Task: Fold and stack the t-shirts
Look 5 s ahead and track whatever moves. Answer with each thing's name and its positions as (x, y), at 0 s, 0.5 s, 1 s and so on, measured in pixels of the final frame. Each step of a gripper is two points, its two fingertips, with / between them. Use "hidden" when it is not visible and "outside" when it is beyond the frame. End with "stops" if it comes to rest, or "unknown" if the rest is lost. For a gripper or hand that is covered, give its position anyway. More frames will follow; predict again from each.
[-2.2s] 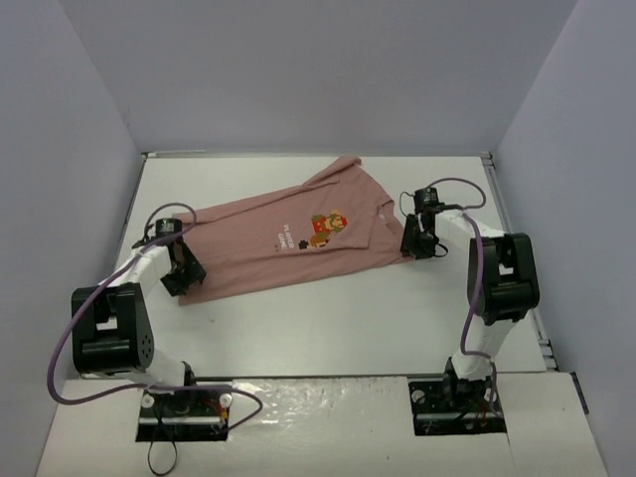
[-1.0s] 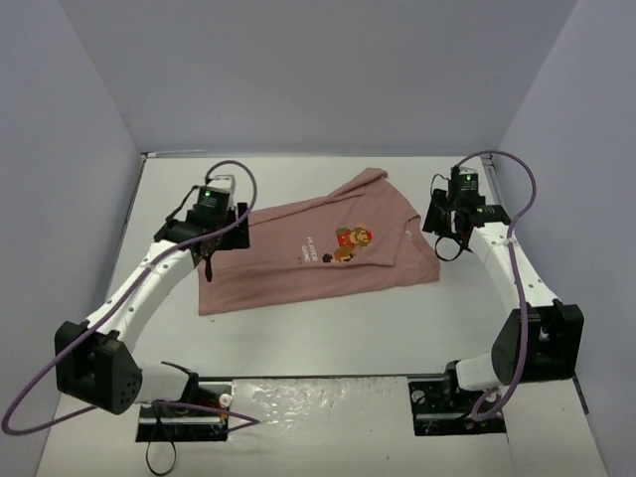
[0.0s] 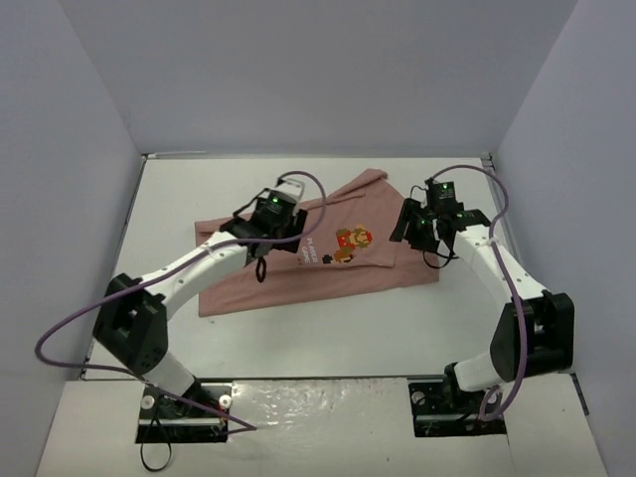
robot's left gripper: (272, 232)/(292, 238) (216, 271)/(237, 271) (216, 272)/(237, 272) (216, 272)/(238, 272) (217, 272)/(239, 272) (218, 272)/(239, 272) (218, 275)/(239, 275) stops
robot's right gripper: (392, 239)/(409, 245) (380, 250)/(392, 256) (387, 264)/(395, 268) (387, 263)/(389, 264) (374, 238)/(374, 238) (356, 226)/(356, 226) (346, 227)/(346, 227) (343, 214)/(350, 215) (350, 229)/(356, 229) (342, 231)/(350, 230) (341, 233)/(347, 232)

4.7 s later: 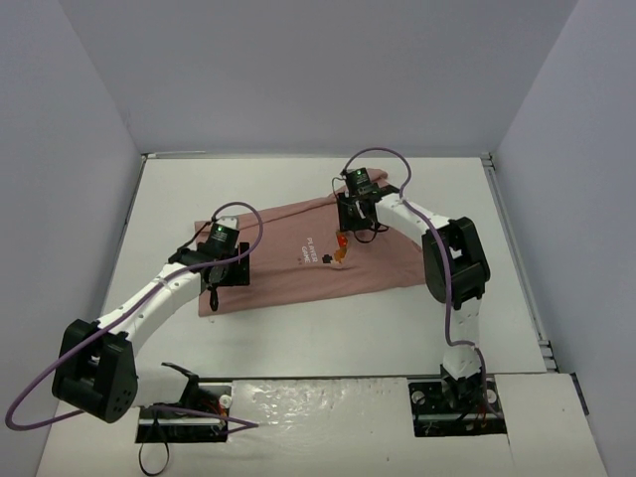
pink printed t-shirt: (320, 247) (320, 247) (320, 247) (320, 246) (322, 247) (324, 249) (327, 250) (328, 250) (316, 259) (315, 259) (317, 267)
robot's left gripper: (221, 278)/(242, 278) (221, 278)/(242, 278) (221, 279)/(242, 279) (215, 283)/(236, 282) (203, 307)/(220, 297) (199, 306)/(211, 295) (214, 267)/(230, 261) (227, 279)/(239, 275) (206, 295)/(214, 290) (218, 279)/(232, 274) (219, 294)/(233, 288)
robot's right gripper: (341, 230)/(348, 229) (343, 235)/(345, 234) (338, 226)/(340, 225) (364, 225)/(374, 225) (406, 270)/(412, 272) (428, 269)/(433, 273) (409, 244)/(417, 246) (402, 258)/(409, 260) (413, 259)/(421, 261) (383, 248)/(392, 248) (395, 275)/(405, 277)

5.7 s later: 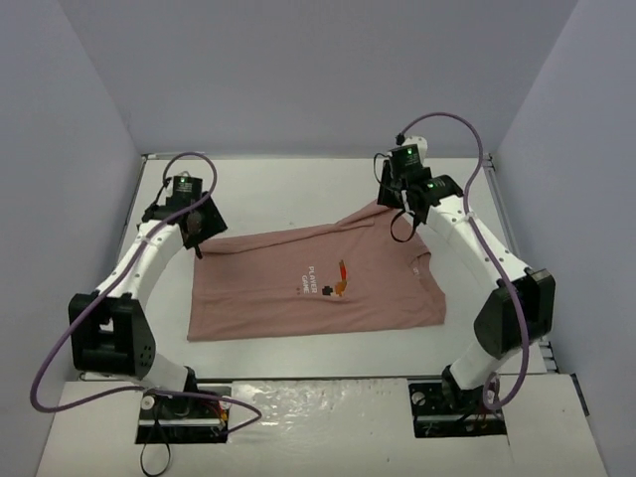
robot's left gripper: (204, 238)/(219, 230) (196, 244)/(210, 235) (199, 244)/(211, 235) (192, 242)/(205, 233) (196, 246)/(205, 239) (195, 250)/(206, 241) (201, 249)/(202, 248) (196, 231)/(196, 231) stops
robot's right gripper: (383, 197)/(393, 198) (372, 205)/(380, 205) (372, 211)/(380, 210) (371, 215)/(380, 214) (372, 216)/(380, 216) (372, 218)/(380, 218) (372, 219)/(380, 219) (378, 213)/(384, 213) (368, 223)/(374, 224) (365, 222)/(371, 223) (367, 219)/(367, 219)

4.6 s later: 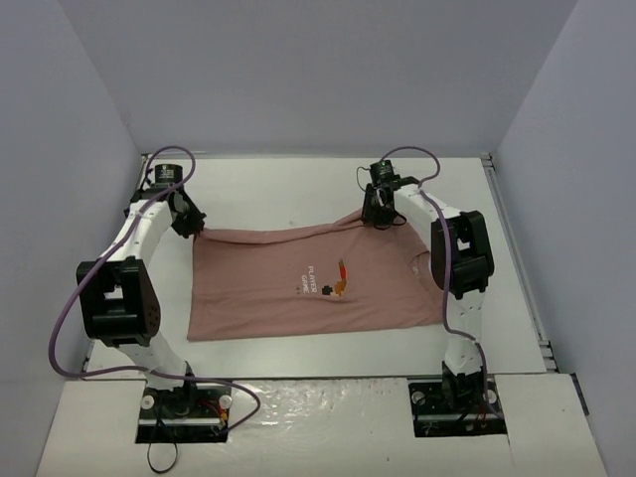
robot's left gripper: (200, 228)/(200, 228) (200, 229)/(200, 229) (199, 229)/(199, 229) (199, 229)/(199, 229) (199, 229)/(199, 229) (200, 230)/(200, 230) (200, 231)/(200, 231) (200, 231)/(200, 231) (198, 231)/(198, 231) (197, 244)/(197, 244) (199, 250)/(199, 250)
robot's right gripper: (365, 221)/(371, 223) (367, 219)/(367, 219) (370, 219)/(370, 219) (367, 219)/(378, 221) (360, 219)/(370, 222) (364, 220)/(371, 222) (367, 219)/(367, 219) (377, 210)/(377, 210) (380, 223)/(380, 223) (369, 240)/(369, 240) (390, 231)/(405, 234)

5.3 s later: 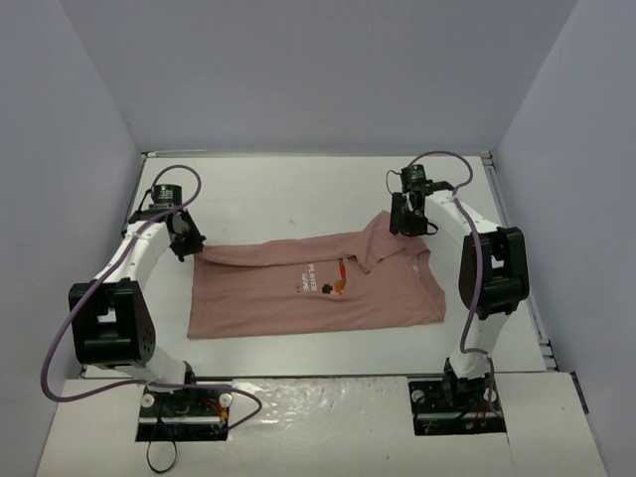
robot's left gripper: (199, 250)/(199, 250) (200, 250)/(200, 250) (200, 250)/(200, 250) (200, 250)/(200, 250) (198, 252)/(198, 252) (198, 254)/(198, 254) (197, 268)/(197, 268) (198, 278)/(198, 277) (185, 270)/(196, 263) (212, 268)/(224, 263) (215, 268)/(226, 263)
robot's right gripper: (394, 235)/(406, 236) (392, 237)/(403, 237) (394, 243)/(402, 244) (400, 240)/(400, 240) (408, 225)/(408, 225) (412, 237)/(412, 237) (412, 242)/(412, 242) (412, 250)/(412, 250) (413, 251)/(413, 251) (411, 259)/(411, 259) (406, 259)/(406, 259)

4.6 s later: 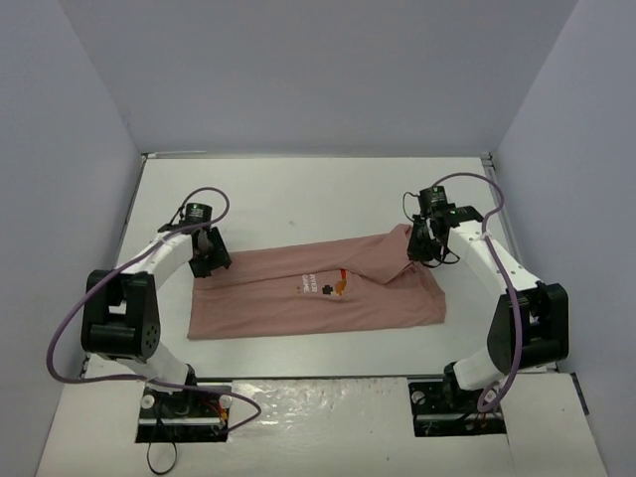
pink printed t-shirt: (319, 285) (319, 286) (318, 287) (318, 288) (318, 288) (318, 288) (318, 288) (330, 286) stops
robot's left gripper: (213, 272)/(225, 267) (215, 269)/(227, 264) (215, 267)/(227, 262) (215, 261)/(227, 257) (211, 254)/(223, 249) (206, 266)/(218, 262) (204, 273)/(217, 269) (204, 273)/(217, 270) (213, 273)/(226, 270) stops
robot's right gripper: (410, 259)/(410, 259) (408, 263)/(408, 263) (406, 291)/(406, 291) (390, 258)/(400, 259) (361, 275)/(373, 271) (361, 286)/(372, 281) (370, 280)/(382, 275) (388, 252)/(399, 250) (388, 271)/(398, 270) (384, 289)/(396, 290) (387, 295)/(399, 296)

